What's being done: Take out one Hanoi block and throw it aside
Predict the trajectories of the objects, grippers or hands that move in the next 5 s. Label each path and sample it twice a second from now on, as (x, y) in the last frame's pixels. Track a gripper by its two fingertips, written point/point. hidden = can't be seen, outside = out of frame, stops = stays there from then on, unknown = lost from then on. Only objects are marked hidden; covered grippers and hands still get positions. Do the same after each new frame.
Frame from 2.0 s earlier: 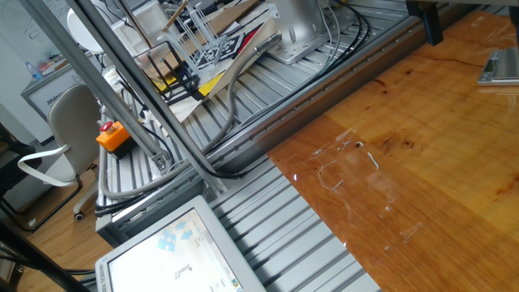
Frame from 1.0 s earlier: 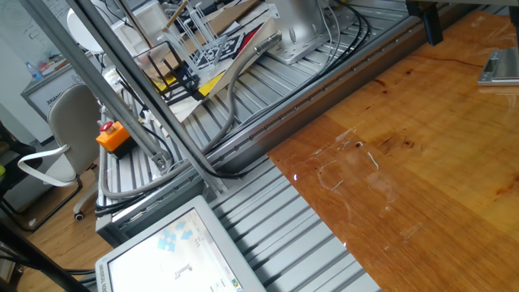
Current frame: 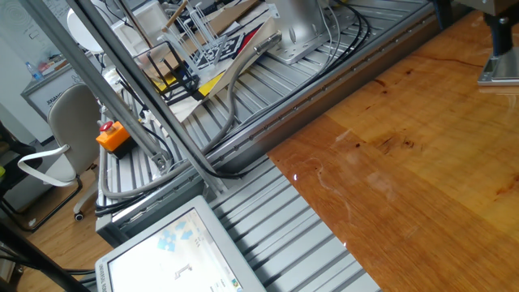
black two-finger gripper: (446, 28)/(503, 54) (463, 32)/(491, 46) (478, 47)/(486, 49) (472, 52)/(487, 58) (472, 50)/(500, 62) (495, 56)/(517, 64) outside outside outside outside outside

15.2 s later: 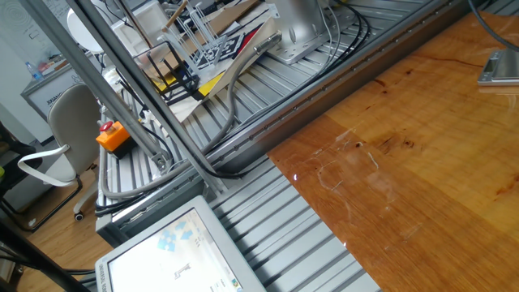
black two-finger gripper: outside outside outside outside outside outside outside outside outside (504, 134)/(517, 141) (495, 144)/(513, 152)

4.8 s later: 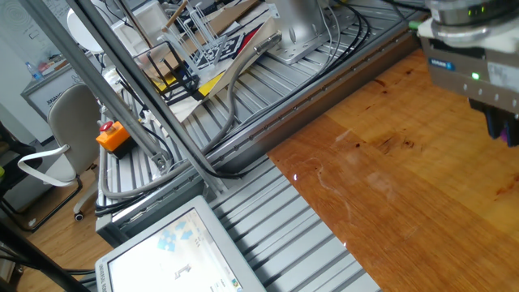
purple Hanoi ring: (505, 136) (504, 152) (516, 163) hidden hidden (517, 172) (517, 170) (517, 168) (517, 166) (506, 181) (501, 189)
black two-finger gripper: (495, 138)/(514, 145) (495, 153)/(513, 161) (505, 165)/(517, 174) (513, 177)/(517, 187) (513, 177)/(517, 188) (512, 174)/(517, 185) (511, 173)/(517, 183) (509, 170)/(517, 181) (508, 168)/(517, 178) (496, 182)/(513, 193) (492, 189)/(507, 201)

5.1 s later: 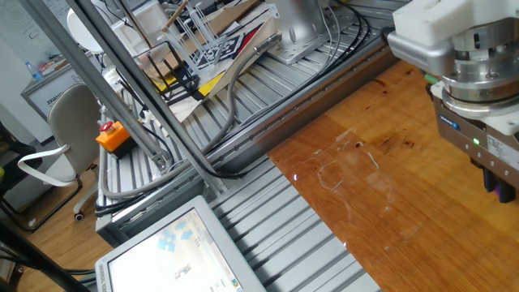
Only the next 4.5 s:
purple Hanoi ring: (500, 191) (499, 195) (498, 196) (498, 199) (497, 201) (498, 204) stops
black two-finger gripper: (491, 191)/(506, 203) (491, 195)/(506, 206) (489, 196)/(505, 208) (488, 200)/(505, 211) (487, 202)/(504, 213) (487, 203)/(508, 216) (483, 200)/(517, 220) (482, 195)/(517, 213) (481, 187)/(517, 205) (479, 177)/(516, 194)

